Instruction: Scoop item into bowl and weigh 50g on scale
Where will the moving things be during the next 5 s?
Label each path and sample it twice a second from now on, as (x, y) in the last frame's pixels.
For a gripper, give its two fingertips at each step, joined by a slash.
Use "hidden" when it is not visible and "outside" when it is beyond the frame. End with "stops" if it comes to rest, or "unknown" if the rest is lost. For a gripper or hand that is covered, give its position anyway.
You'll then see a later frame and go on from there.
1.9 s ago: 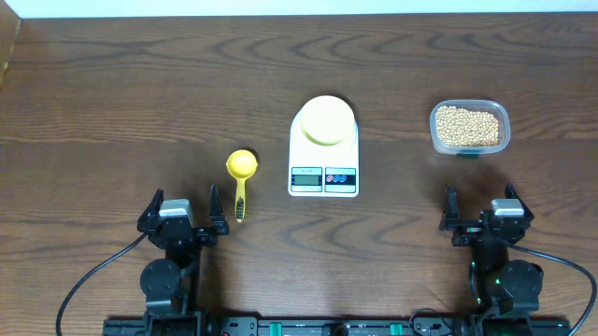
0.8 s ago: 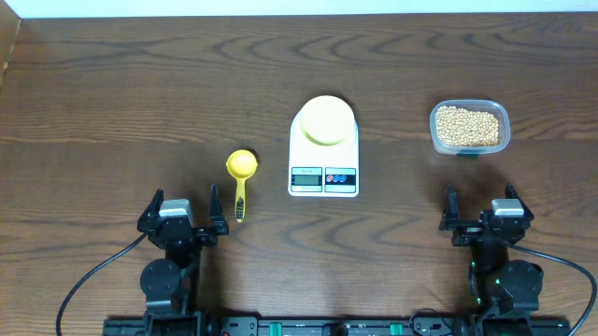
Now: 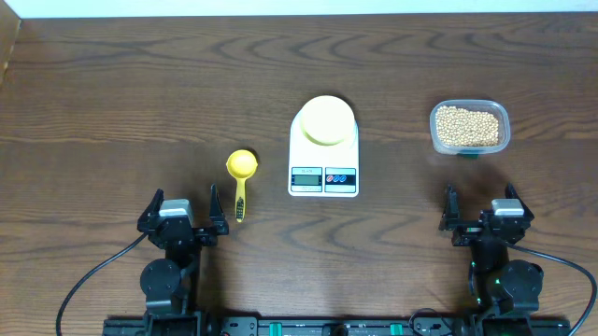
robot's left gripper: (164, 190)/(214, 188) (164, 190)/(214, 188) (151, 174)/(209, 181) (112, 162)/(172, 160) (127, 100)/(186, 92) (137, 116)/(195, 115) (187, 122)/(234, 117) (229, 144)/(274, 144) (255, 167)/(302, 161) (270, 178)/(315, 175) (278, 176)/(322, 178)

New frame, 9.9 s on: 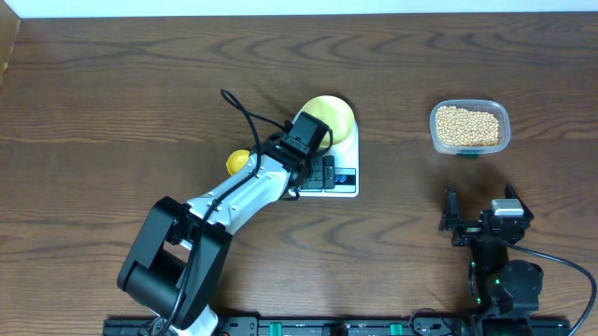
robot's left gripper: (286, 175)/(327, 175) (288, 175)/(330, 176) (289, 174)/(330, 173) (288, 177)/(329, 176) (287, 177)/(328, 177) (286, 177)/(327, 177) (286, 177)/(327, 177) (287, 176)/(328, 176) (276, 163)/(323, 162) (222, 188)/(271, 182) (207, 181)/(257, 174)

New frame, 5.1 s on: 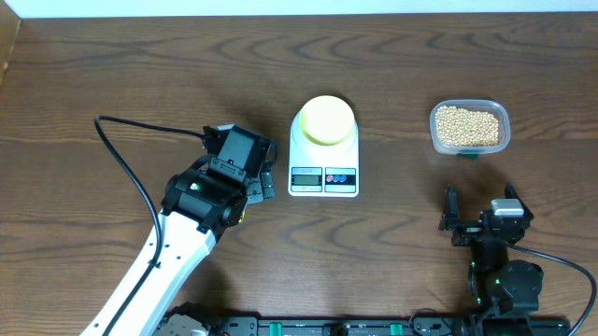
robot's left gripper: (207, 181)/(257, 174) (208, 175)/(258, 167) (216, 154)/(266, 145) (226, 143)/(276, 134) (230, 147)/(279, 138) (250, 166)/(298, 161) (276, 177)/(321, 174) (286, 177)/(328, 175) stops

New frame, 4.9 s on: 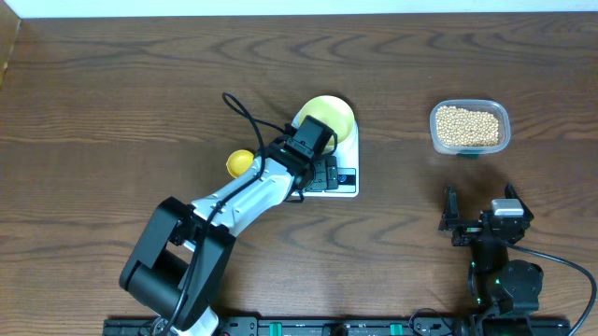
robot's left gripper: (288, 178)/(330, 176) (288, 177)/(330, 176) (288, 180)/(329, 179) (288, 180)/(329, 179) (288, 180)/(329, 179) (285, 159)/(331, 158) (239, 184)/(288, 183) (232, 184)/(280, 177) (206, 181)/(252, 165) stops

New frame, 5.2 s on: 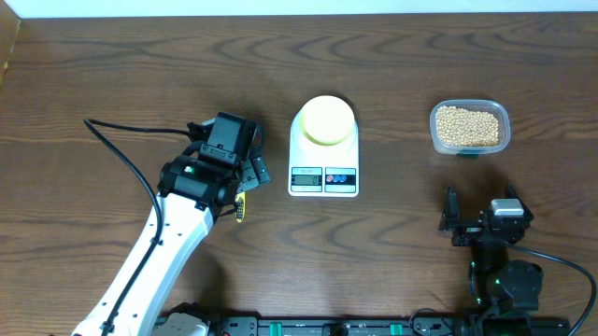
robot's left gripper: (205, 181)/(252, 165) (205, 181)/(252, 165) (205, 181)/(252, 165) (205, 181)/(252, 165) (205, 181)/(252, 165) (205, 181)/(252, 165) (205, 181)/(251, 165) (244, 190)/(288, 180) (252, 173)/(296, 174) (260, 162)/(302, 176) (261, 159)/(304, 175)

